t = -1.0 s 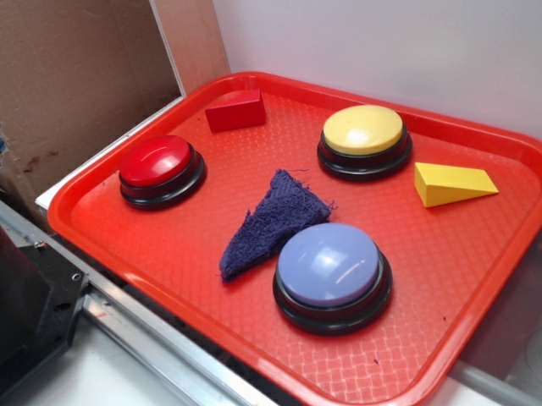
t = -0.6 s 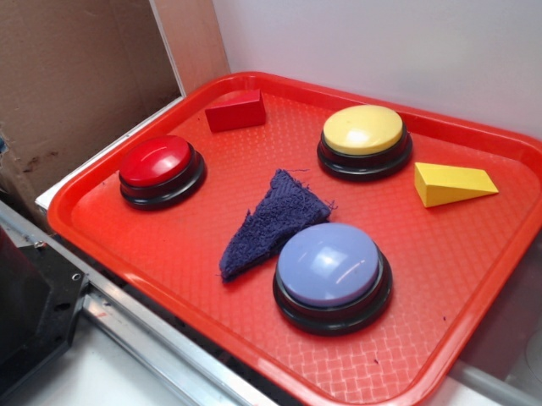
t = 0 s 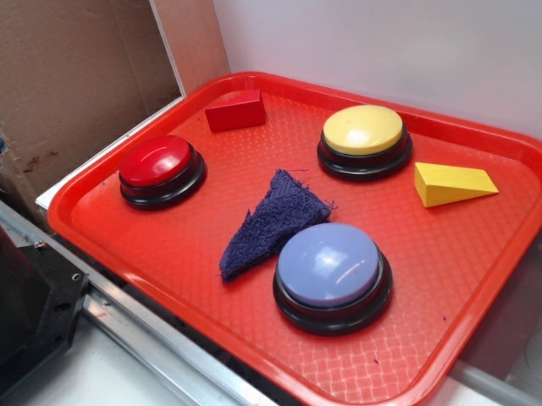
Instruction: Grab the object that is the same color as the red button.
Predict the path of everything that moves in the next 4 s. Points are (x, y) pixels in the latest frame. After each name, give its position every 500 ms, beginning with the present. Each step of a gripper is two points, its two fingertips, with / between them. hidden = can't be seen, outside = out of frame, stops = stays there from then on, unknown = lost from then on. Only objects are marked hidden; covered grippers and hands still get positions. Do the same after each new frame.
robot's right gripper: outside outside outside/(193, 17) (200, 9)/(200, 29) (212, 39)/(215, 62) (240, 98)/(240, 122) (235, 116)/(236, 139) (232, 118)/(234, 132) (221, 99)/(227, 110)

